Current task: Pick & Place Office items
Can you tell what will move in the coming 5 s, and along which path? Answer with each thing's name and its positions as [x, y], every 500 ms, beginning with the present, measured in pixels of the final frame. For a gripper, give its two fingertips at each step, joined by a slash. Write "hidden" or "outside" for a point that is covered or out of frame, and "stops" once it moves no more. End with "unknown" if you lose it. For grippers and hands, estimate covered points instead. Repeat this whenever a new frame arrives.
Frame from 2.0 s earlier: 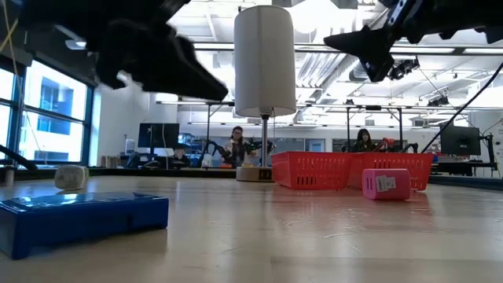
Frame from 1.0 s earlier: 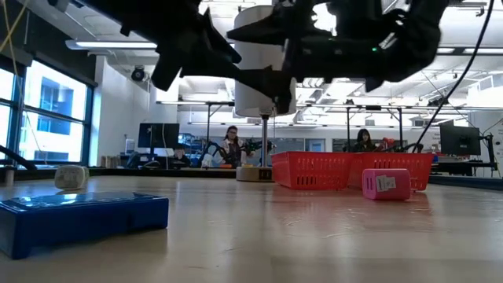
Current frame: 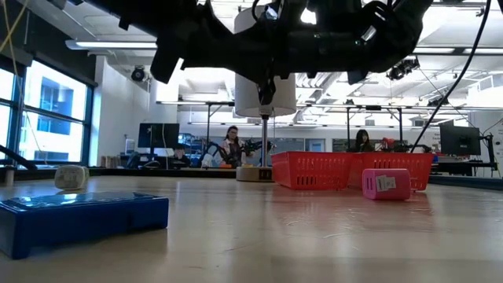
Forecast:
small dark teal box: [223, 50] [222, 53] [221, 94] [262, 99] [303, 104] [308, 133] [313, 163] [313, 178] stops
robot's left gripper: [243, 56]/[243, 67] [245, 44]/[245, 58] [242, 39]/[244, 44] [239, 46]/[247, 37] [239, 48]/[248, 35] [239, 48]/[248, 35] [238, 49]/[248, 36] [238, 50]/[248, 35] [238, 50]/[248, 35] [238, 51]/[248, 37] [236, 54]/[246, 41]
robot's right gripper: [213, 44]/[212, 54] [212, 52]/[212, 57] [221, 92]/[222, 94] [266, 83]/[267, 84] [305, 104]/[306, 103] [312, 119]/[312, 118] [306, 153]/[307, 150] [307, 163]/[308, 160] [302, 167]/[304, 161] [292, 112]/[299, 111] [369, 43]/[352, 64]

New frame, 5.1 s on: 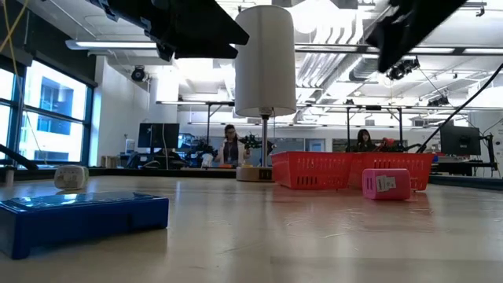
pink USB wall charger: [386, 184] [386, 184] [386, 184] [386, 184] [386, 184] [386, 184] [386, 184] [386, 184] [359, 149] [332, 114] [305, 81]
robot's left gripper: [236, 55]/[246, 41] [236, 55]/[245, 42] [236, 55]/[245, 42] [236, 55]/[245, 42] [236, 55]/[246, 42] [239, 53]/[246, 37] [239, 54]/[246, 37] [238, 56]/[245, 40] [238, 56]/[245, 41] [247, 33]/[256, 10] [252, 54]/[258, 45]
robot's right gripper: [398, 49]/[376, 71] [452, 70]/[419, 88] [458, 104]/[430, 119] outside/[469, 177] [470, 214]/[442, 206] [428, 202]/[407, 194] [412, 201]/[389, 195] [400, 210]/[377, 203] [394, 200]/[380, 198] [346, 132]/[335, 136] [301, 90]/[293, 93]

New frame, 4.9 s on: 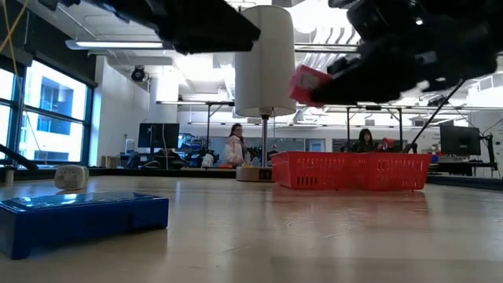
pink USB wall charger: [310, 86] [284, 58] [277, 54] [277, 55] [267, 49] [256, 41] [251, 33] [272, 28] [275, 40] [277, 42] [276, 48]
robot's left gripper: [251, 46]/[257, 35] [254, 60]/[261, 53] [264, 60]/[271, 50] [267, 62]/[273, 53] [268, 59]/[271, 53] [248, 53]/[249, 54] [248, 34]/[241, 36] [268, 28]/[257, 28] [270, 42]/[260, 43] stops
robot's right gripper: [311, 99]/[301, 102] [275, 64]/[270, 69] [274, 62]/[268, 66] [274, 63]/[268, 67] [276, 65]/[269, 71] [294, 81]/[283, 94] [295, 48]/[283, 79] [291, 16]/[275, 56] [296, 2]/[272, 49] [288, 20]/[265, 67] [283, 24]/[265, 58]

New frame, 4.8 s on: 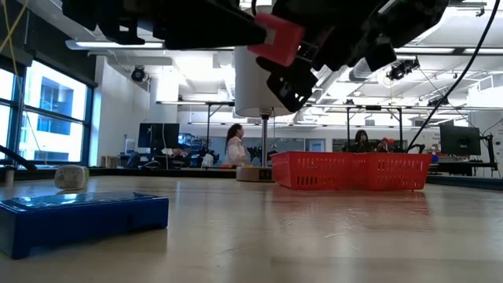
pink USB wall charger: [277, 39] [275, 62] [274, 85] [339, 83] [370, 130] [376, 169] hidden hidden hidden hidden hidden
robot's left gripper: [272, 39]/[262, 39] [274, 39]/[262, 39] [282, 13]/outside [273, 26]/outside [267, 58]/[262, 29] [262, 67]/[257, 41] [261, 70]/[256, 44] [258, 79]/[253, 56] [208, 69]/[193, 48] [142, 112]/[125, 88] [90, 125]/[71, 89]
robot's right gripper: [286, 12]/[261, 58] [281, 31]/[264, 59] [277, 76]/[265, 96] [333, 96]/[329, 98] [368, 135]/[375, 133] [371, 173]/[378, 169] [372, 176]/[381, 170] [364, 135]/[375, 129] [356, 80]/[369, 81] [347, 56]/[358, 63] [344, 57]/[356, 65]

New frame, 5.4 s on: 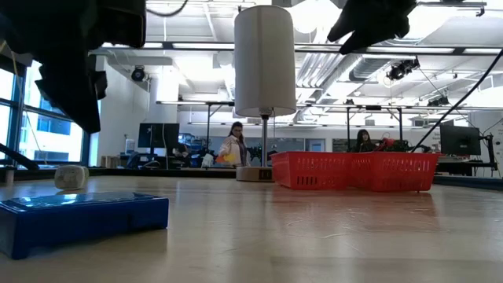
glossy blue box: [81, 223] [81, 223] [81, 223] [81, 223] [81, 223] [81, 223] [81, 223] [81, 223] [81, 223] [91, 222] [114, 218]
robot's left gripper: [93, 127]/[83, 94] [58, 144]/[55, 120] outside outside outside outside outside outside outside [8, 209]/outside [36, 211]/[39, 243]
robot's right gripper: [329, 41]/[341, 53] [344, 20]/[351, 39] [384, 2]/[381, 38] outside outside outside outside outside outside outside outside

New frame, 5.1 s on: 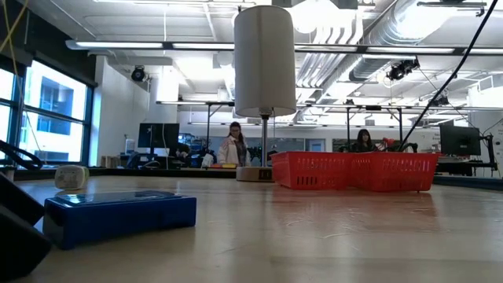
robot's left gripper: [28, 218]/[29, 253] outside outside [4, 236]/[3, 279] [79, 214]/[103, 241] [118, 200]/[146, 223] [123, 201]/[141, 217] [180, 25]/[197, 10] outside outside outside

